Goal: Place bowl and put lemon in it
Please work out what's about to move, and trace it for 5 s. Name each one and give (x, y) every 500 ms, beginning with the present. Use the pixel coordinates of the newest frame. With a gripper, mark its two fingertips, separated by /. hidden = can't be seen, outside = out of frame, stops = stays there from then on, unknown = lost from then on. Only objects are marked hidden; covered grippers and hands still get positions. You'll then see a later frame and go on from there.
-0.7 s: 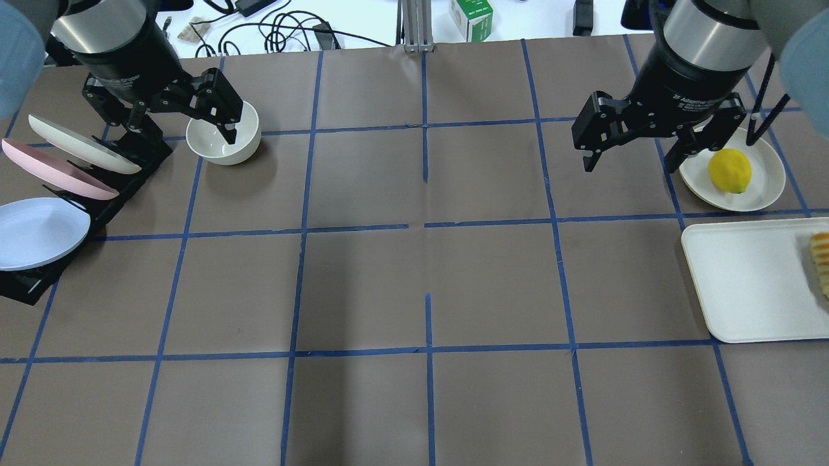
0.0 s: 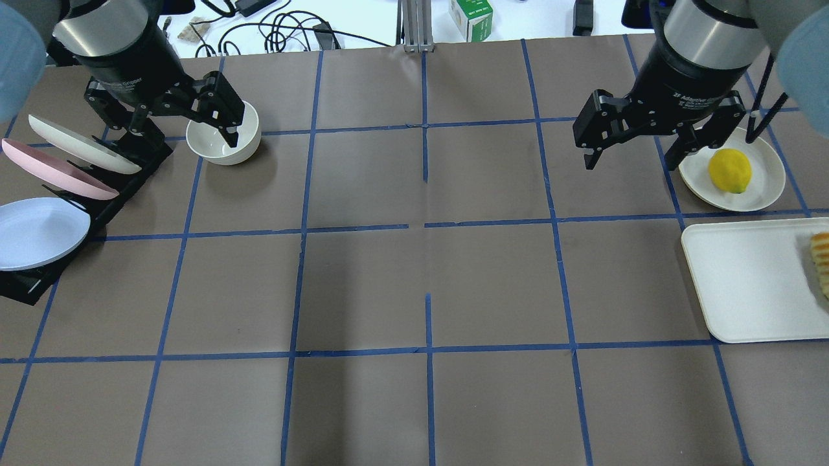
white bowl: (223, 131) (223, 131) (223, 131) (223, 131) (224, 131) (229, 134) (247, 126) (338, 146) (408, 181) (428, 197) (428, 198)
yellow lemon: (729, 170) (729, 170) (729, 170) (729, 170) (729, 170) (730, 169) (739, 168) (732, 159) (661, 147) (575, 145) (516, 148)
robot's left gripper: (167, 145)/(233, 142) (164, 115)/(224, 113) (166, 110)/(210, 110) (179, 130)/(217, 132) (194, 141)/(221, 141) (203, 140)/(203, 140) (205, 136)/(205, 136) (319, 157)/(319, 157) (381, 199)/(381, 199) (395, 208)/(395, 208) (364, 192)/(392, 188)
robot's right gripper: (590, 165)/(664, 166) (628, 167)/(695, 166) (679, 155)/(735, 151) (698, 151)/(747, 141) (703, 161)/(750, 149) (705, 173)/(748, 164) (718, 172)/(748, 166) (713, 161)/(745, 157) (646, 145)/(679, 144) (550, 147)/(585, 149) (497, 145)/(530, 149)

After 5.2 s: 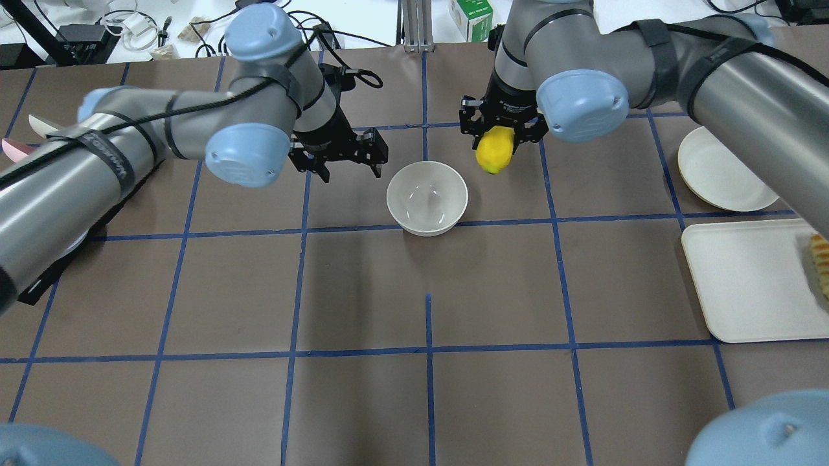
yellow lemon: (495, 149) (467, 168) (439, 188) (427, 199) stops
robot's left gripper: (330, 178)/(375, 173) (260, 151)/(318, 153) (209, 151)/(271, 154) (171, 145)/(236, 144) stops
robot's right gripper: (476, 147)/(508, 152) (419, 169)/(449, 175) (413, 188)/(442, 193) (416, 202)/(447, 207) (413, 189)/(459, 196) (473, 146)/(528, 155) (542, 140)/(607, 149) (579, 148)/(647, 153) (585, 148)/(653, 154) stops

